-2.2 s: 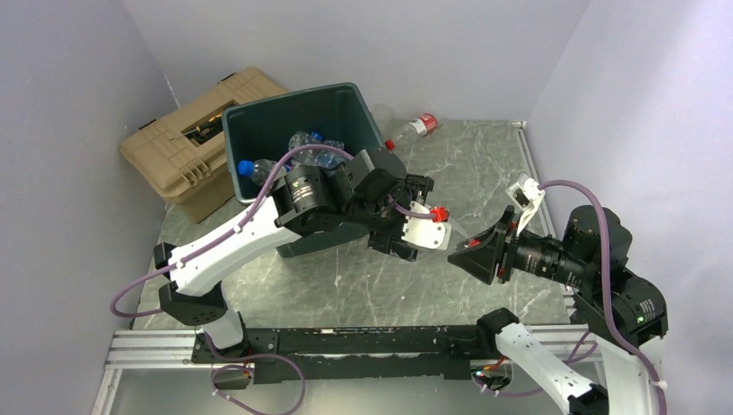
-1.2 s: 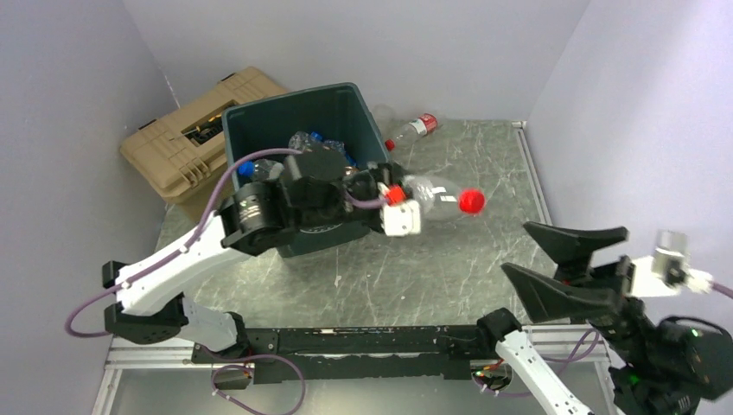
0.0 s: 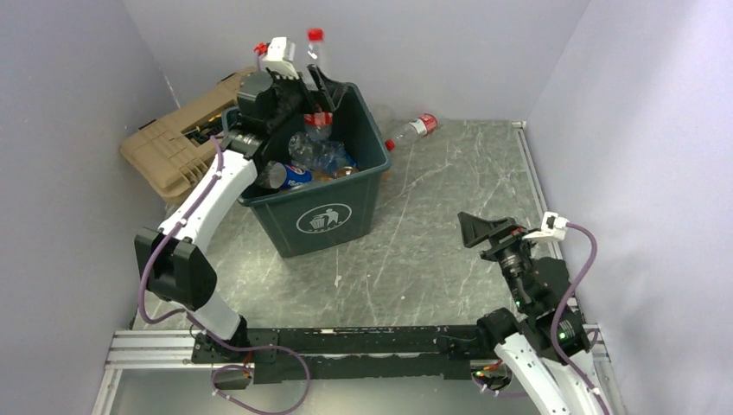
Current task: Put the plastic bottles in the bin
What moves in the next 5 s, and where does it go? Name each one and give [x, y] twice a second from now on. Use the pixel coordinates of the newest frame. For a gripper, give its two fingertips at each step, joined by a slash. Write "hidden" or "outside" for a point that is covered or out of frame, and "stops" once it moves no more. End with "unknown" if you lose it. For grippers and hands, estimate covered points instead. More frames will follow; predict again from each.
red-label water bottle: [317, 89] [338, 128] stops
red-label water bottle: [412, 131] [412, 131] [412, 131] [412, 131] [412, 131] [412, 131] [412, 131] [411, 131] [442, 128] [500, 115] [528, 132]
robot's left gripper: [317, 84]/[345, 86] [268, 76]/[305, 85] [237, 149]/[275, 146] [228, 154]/[264, 144] [200, 162]/[237, 150] [185, 174]/[219, 161] [187, 177]/[221, 164] [187, 182]/[220, 168] [185, 183]/[218, 170] [213, 162]/[240, 156] [337, 141]/[350, 147]
robot's right gripper: [462, 211]/[485, 220] [452, 199]/[477, 213] [439, 163]/[459, 181] [434, 156]/[452, 174] [430, 147]/[443, 169] [420, 125]/[429, 148] [411, 119]/[419, 142] [410, 126]/[415, 141] [425, 144]/[429, 157] [497, 97]/[502, 109] [520, 152]/[525, 151]

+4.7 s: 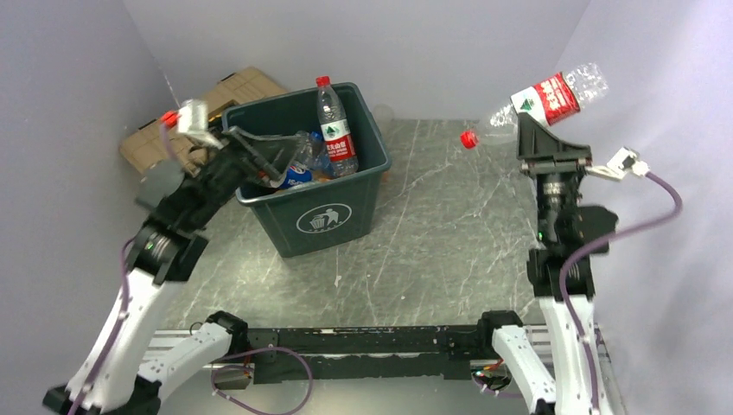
red-label water bottle: [539, 104] [518, 158] [516, 160] [513, 163] [496, 150] [452, 112] [399, 117] [343, 138] [328, 143] stops
robot's left gripper: [281, 138]/[301, 138] [369, 150]/[375, 167] [417, 178]/[422, 200] [444, 201]/[447, 226] [449, 209]/[449, 226] [425, 193]/[428, 201] [240, 126]/[255, 128] [262, 152]/[303, 167] [200, 153]/[245, 154] [199, 161]/[244, 158] [192, 155]/[238, 150]
robot's right gripper: [522, 112]/[527, 118] [501, 172]/[506, 168] [499, 181]/[499, 174] [497, 182]/[496, 174] [496, 182]/[494, 174] [491, 175]/[492, 165] [474, 159]/[487, 163] [440, 142]/[458, 155] [421, 145]/[444, 162] [384, 125]/[405, 135] [362, 147]/[380, 154]

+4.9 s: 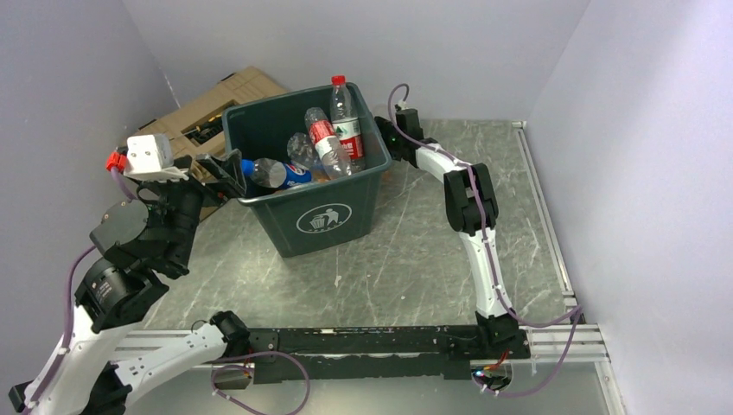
crushed orange-label bottle: [373, 167] [377, 169] [385, 168] [420, 150] [452, 138] [441, 154] [430, 170] [416, 157] [361, 126] [277, 87] [260, 88]
robot's left gripper: [192, 155]/[238, 150] [193, 156]/[238, 151] [195, 156]/[239, 152] [212, 136]/[255, 138] [309, 109]/[342, 130] [371, 137]/[382, 170] [418, 161]/[426, 186] [419, 167]/[423, 177] [349, 122]/[361, 131] [273, 97]/[291, 103] [258, 91]/[274, 93]
robot's right gripper: [361, 146]/[380, 154] [374, 154]/[381, 157] [389, 161]/[396, 165] [441, 141]/[451, 146] [468, 134]/[478, 133] [449, 156]/[455, 147] [445, 154]/[451, 146] [439, 161]/[453, 141] [463, 167]/[488, 150] [480, 174]/[507, 171] [456, 185]/[480, 191]

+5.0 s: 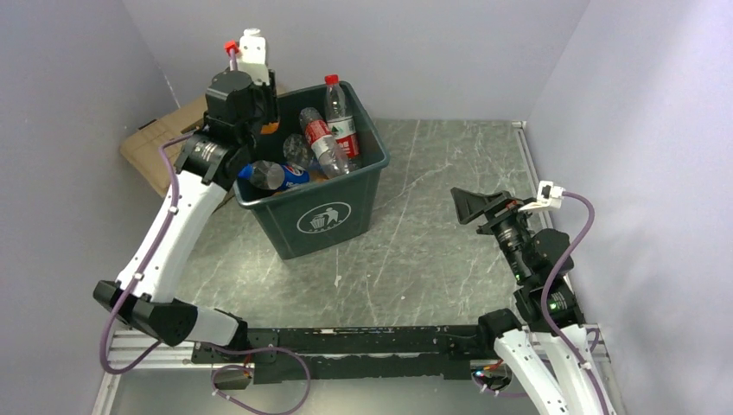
crushed orange-label bottle: [259, 88] [267, 112] [292, 124] [282, 131] stops
blue-label Pepsi bottle: [274, 175] [264, 163] stops
robot's left gripper: [255, 93]/[271, 94] [264, 118]/[277, 117] [265, 126]/[301, 125] [234, 105]/[274, 104] [214, 121]/[255, 119] [208, 150]/[246, 146] [200, 166]/[240, 162] [196, 170]/[237, 165] [196, 174]/[237, 169] [196, 174]/[236, 169] [192, 180]/[232, 174]
robot's right gripper: [454, 187]/[477, 193] [444, 192]/[465, 198] [440, 188]/[460, 196] [437, 183]/[457, 193] [438, 178]/[457, 191] [409, 167]/[430, 184] [387, 143]/[406, 156] [374, 135]/[391, 148] [360, 132]/[378, 145] [360, 131]/[372, 142] [361, 136]/[369, 145]

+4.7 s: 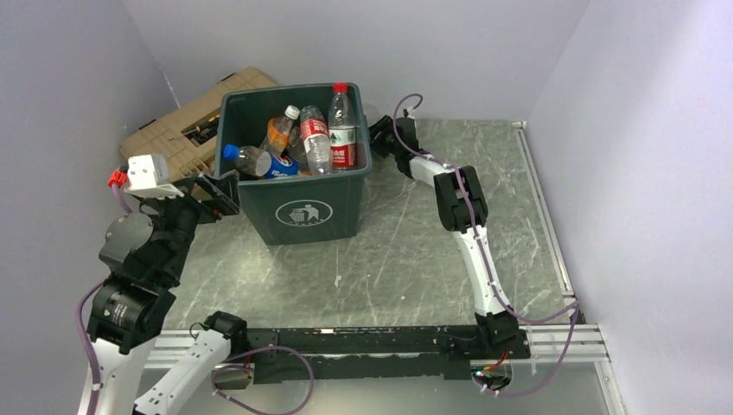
clear plastic jar: [370, 122] [379, 120] [389, 118] [432, 130] [455, 147] [440, 164] [426, 181] [419, 187] [413, 191] [345, 183] [254, 172]
robot's left gripper: [194, 176]/[235, 171] [185, 185]/[225, 178] [167, 189]/[205, 182] [197, 178]/[231, 176] [275, 157]/[297, 159] [325, 150]/[331, 162] [403, 182]/[409, 207] [416, 171]/[421, 202] [424, 174]/[427, 199] [423, 174]/[427, 199] [301, 144]/[317, 176]
robot's right gripper: [360, 135]/[369, 143] [363, 142]/[372, 150] [380, 136]/[390, 145] [420, 159]/[433, 168] [440, 171]/[454, 172] [430, 220]/[437, 203] [428, 221]/[432, 203] [424, 225]/[427, 208] [418, 228]/[419, 211] [418, 237]/[421, 207] [447, 177]/[468, 163]

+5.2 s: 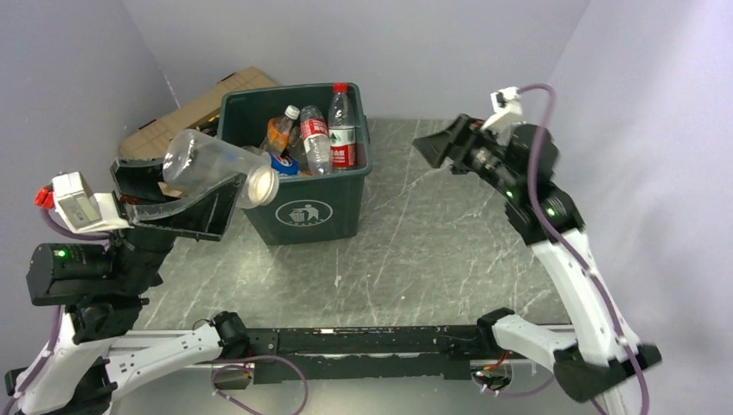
green bin: [295, 163] [297, 163] [299, 164] [332, 166] [375, 170] [412, 171] [383, 187] [367, 192] [353, 196] [338, 200] [337, 201]
red-label water bottle: [341, 131] [341, 131] [340, 131] [374, 134] [418, 139] [465, 146] [424, 160] [406, 162] [391, 163] [375, 165] [373, 165]
red-label water bottle: [316, 141] [316, 142] [315, 142] [348, 145] [390, 148] [434, 153] [397, 170] [382, 174] [367, 177] [353, 181] [352, 181]
crushed orange-label bottle: [279, 133] [278, 134] [277, 135] [311, 137] [354, 139] [399, 139] [358, 157] [339, 164] [323, 169] [306, 175] [305, 175]
clear plastic jar: [219, 170] [226, 181] [234, 192] [232, 198] [228, 202] [234, 202] [243, 189] [258, 176] [273, 163] [289, 150] [293, 130]
blue-label Pepsi bottle: [263, 163] [264, 164] [265, 165] [298, 167] [339, 168] [378, 164] [344, 188] [330, 197] [316, 205] [302, 213] [301, 213]
robot's left gripper: [226, 142]/[247, 168] [241, 161]/[263, 185] [243, 170]/[263, 192] [235, 177]/[253, 199] [234, 180]/[253, 201] [238, 181]/[259, 202] [249, 169]/[273, 190] [297, 148]/[323, 170] [293, 133]/[323, 155] [284, 135]/[317, 155] [305, 116]/[339, 134]
robot's right gripper: [416, 141]/[438, 143] [369, 121]/[396, 124] [359, 137]/[373, 135] [370, 138]/[375, 137] [439, 142]/[445, 142] [488, 158]/[495, 159] [450, 169]/[456, 170] [416, 171]/[423, 172] [411, 168]/[418, 169] [392, 160]/[419, 160] [425, 190]/[451, 184]

